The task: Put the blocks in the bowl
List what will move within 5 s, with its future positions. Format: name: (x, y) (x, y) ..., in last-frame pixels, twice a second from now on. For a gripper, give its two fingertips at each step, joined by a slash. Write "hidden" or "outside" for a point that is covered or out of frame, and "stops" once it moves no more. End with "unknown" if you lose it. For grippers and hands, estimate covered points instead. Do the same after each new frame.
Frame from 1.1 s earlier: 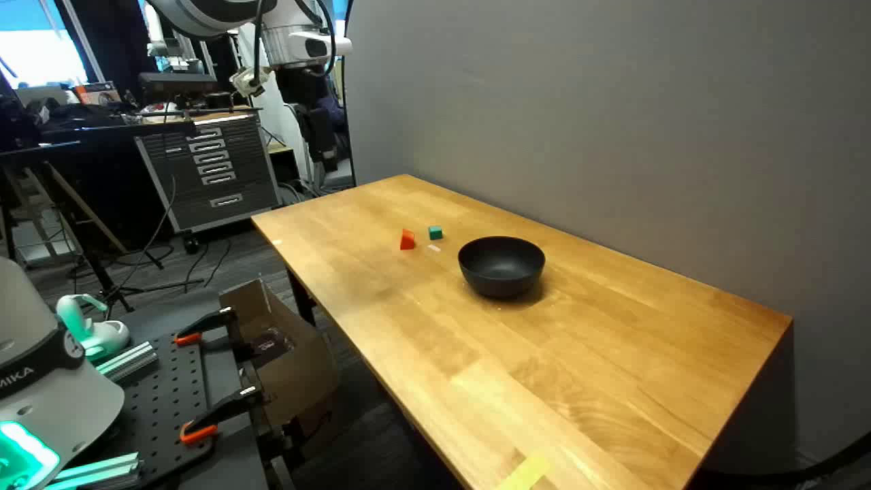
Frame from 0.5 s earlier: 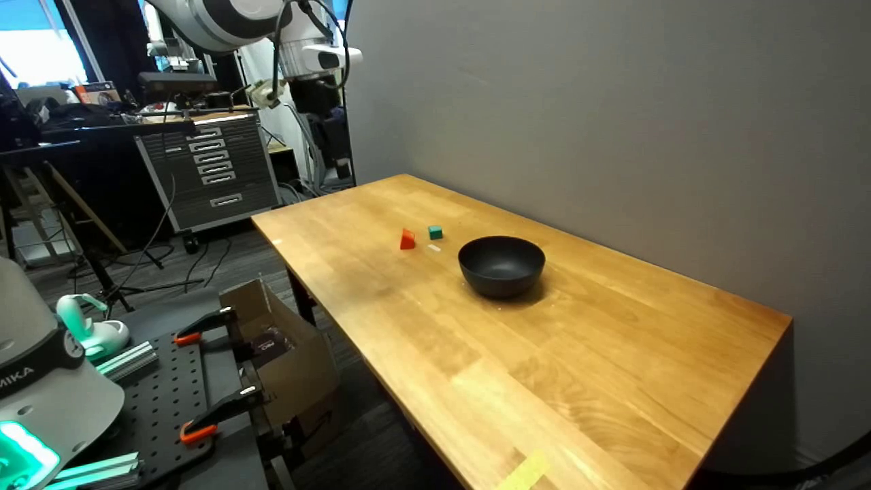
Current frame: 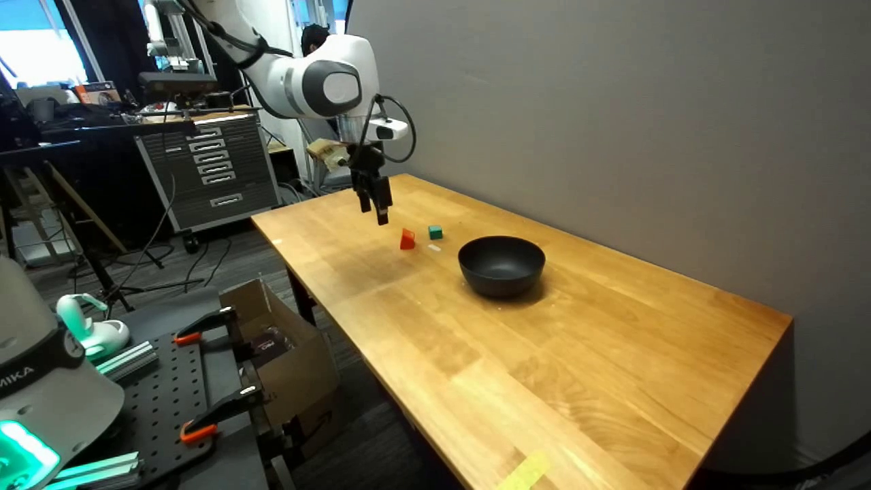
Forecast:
red block: (407, 240) (407, 240) (407, 240) (407, 238) (446, 217) (484, 220) (497, 267) stops
green block: (435, 233) (435, 233) (435, 233) (435, 233) (435, 233) (435, 233) (435, 233) (435, 233) (435, 233) (435, 233) (458, 216)
gripper: (384, 224)/(368, 213) (408, 241)/(391, 231) (420, 246)/(404, 237) (413, 244)/(405, 240) (456, 218)/(448, 218) (499, 206)/(491, 210) (492, 204)/(477, 208) (446, 209)/(431, 206) (438, 233)/(423, 226) (443, 239)/(433, 234) (461, 226)/(454, 223)

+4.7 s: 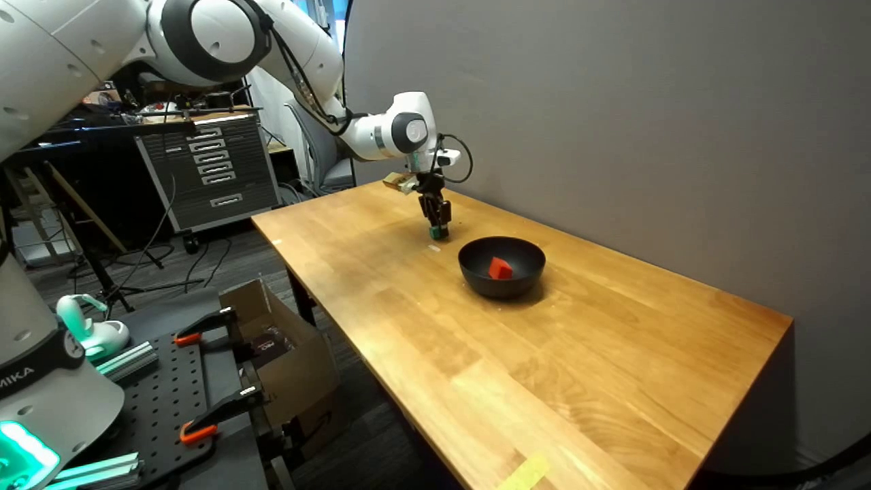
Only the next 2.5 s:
green block: (438, 231) (474, 204) (495, 199) (498, 261) hidden hidden
gripper: (445, 235)/(438, 232) (484, 206)/(477, 205) (507, 200)/(501, 200) (485, 243)/(480, 241) (468, 200)/(460, 196) (399, 145)/(389, 136)

